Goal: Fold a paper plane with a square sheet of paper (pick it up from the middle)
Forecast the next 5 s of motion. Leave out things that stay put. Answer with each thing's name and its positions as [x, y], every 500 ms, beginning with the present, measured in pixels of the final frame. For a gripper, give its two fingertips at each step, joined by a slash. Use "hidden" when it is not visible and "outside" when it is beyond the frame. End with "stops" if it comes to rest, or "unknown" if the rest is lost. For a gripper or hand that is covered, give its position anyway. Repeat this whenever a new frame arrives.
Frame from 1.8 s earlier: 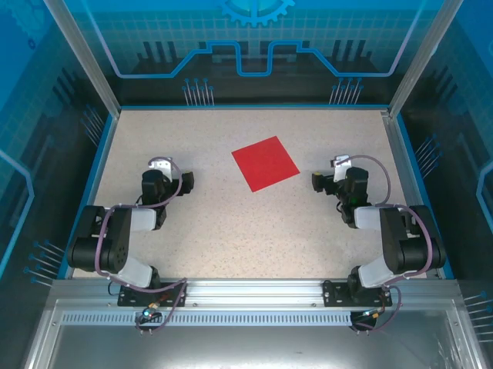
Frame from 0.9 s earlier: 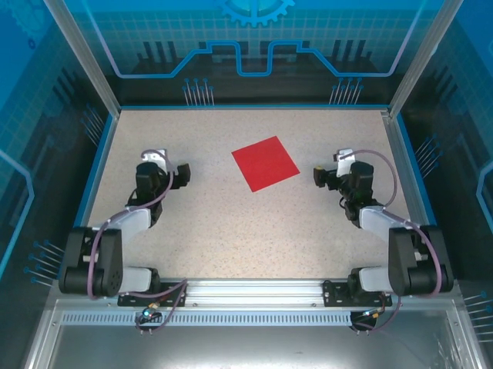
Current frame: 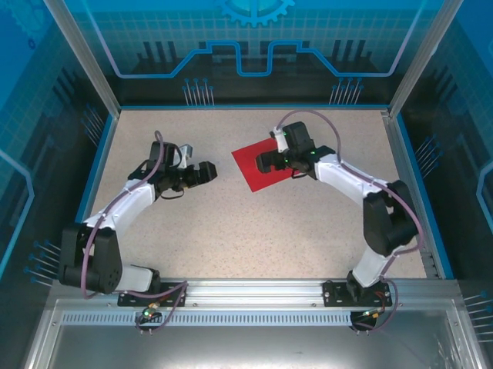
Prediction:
red square paper: [265, 164] [265, 164] [265, 164] [265, 164] [266, 166] [267, 169] [270, 173] [272, 176] stops
robot's left gripper: [194, 180]/[215, 173] [197, 182]/[218, 175] [198, 185]/[218, 178] [198, 188]/[219, 180] [200, 187]/[220, 180] [202, 189]/[222, 182] [203, 189]/[223, 183] [205, 190]/[225, 184] stops
robot's right gripper: [261, 162]/[284, 155] [257, 166]/[280, 159] [256, 167]/[278, 159] [256, 169]/[276, 163] [259, 172]/[277, 166] [260, 173]/[276, 168] [264, 177]/[275, 173] [265, 185]/[278, 180] [265, 183]/[281, 177] stops

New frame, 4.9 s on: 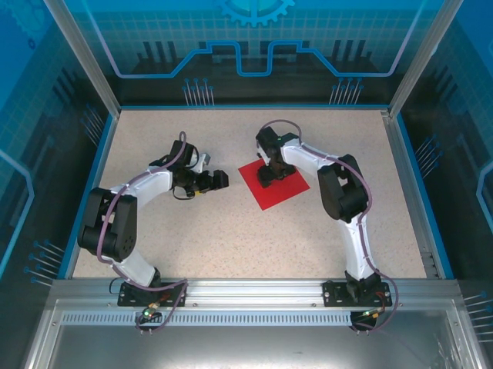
red square paper: [273, 178] [274, 177] [272, 175] [258, 169] [245, 162] [242, 172] [252, 195] [259, 198] [262, 203] stops
robot's left gripper: [206, 191]/[227, 185] [206, 193]/[227, 188] [206, 194]/[227, 189] [206, 194]/[227, 189] [203, 188]/[224, 183] [200, 170]/[221, 163] [217, 181]/[234, 174] [232, 187]/[245, 180] [245, 198]/[251, 196] [251, 211]/[253, 210] [253, 210]/[255, 209]
robot's right gripper: [267, 184]/[283, 175] [267, 184]/[282, 177] [268, 183]/[279, 178] [270, 181]/[275, 178] [257, 167]/[261, 166] [243, 180]/[247, 180] [257, 192]/[261, 193] [263, 201]/[266, 202] [266, 204]/[270, 205] [266, 204]/[271, 205] [269, 203]/[278, 203]

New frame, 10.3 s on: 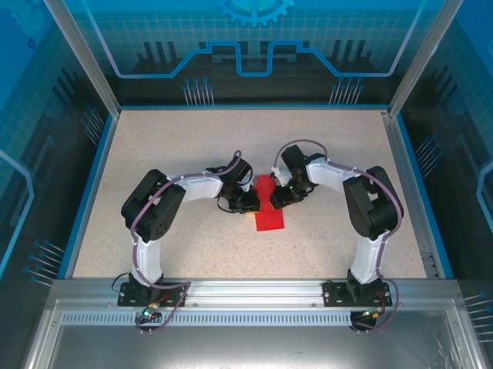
robot's right gripper: [275, 207]/[284, 204] [272, 198]/[277, 198] [269, 210]/[273, 210] [274, 211]/[278, 211] [270, 215]/[273, 214] [275, 219]/[278, 219] [281, 227]/[284, 226] [275, 224]/[278, 224] [281, 228]/[284, 228] [272, 205]/[275, 206] [276, 205]/[278, 205]

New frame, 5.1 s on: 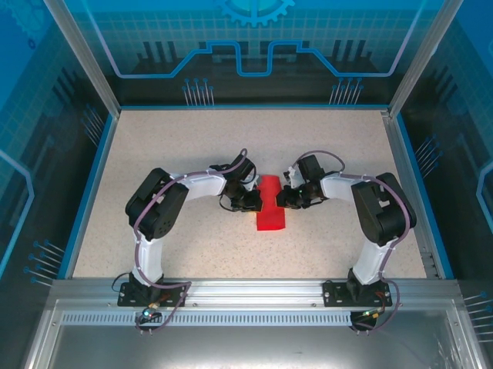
robot's right gripper: [277, 205]/[280, 205] [277, 198]/[280, 198] [272, 200]/[275, 200] [277, 197]/[280, 197] [271, 192]/[273, 193] [271, 194]/[273, 194] [278, 186]/[280, 187] [282, 178]/[284, 179] [274, 173]/[277, 174] [270, 183]/[273, 183] [273, 181]/[275, 181]

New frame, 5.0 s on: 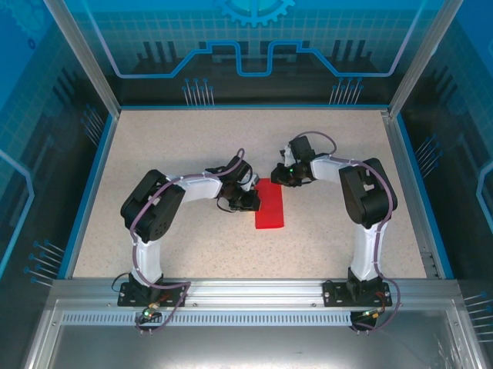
robot's left gripper: [255, 210]/[256, 210] [255, 210]/[256, 210] [255, 210]/[256, 210] [255, 210]/[256, 210] [255, 210]/[256, 210] [253, 211]/[254, 211] [253, 211]/[254, 211] [253, 211]/[254, 211] [251, 209]/[255, 209] [243, 203]/[255, 203] [238, 222]/[251, 219]
robot's right gripper: [273, 181]/[275, 181] [280, 175]/[282, 176] [273, 189]/[276, 189] [272, 213]/[275, 213] [276, 218]/[278, 218] [281, 225]/[284, 225] [270, 227]/[272, 227] [276, 233]/[278, 233] [274, 218]/[277, 218] stops

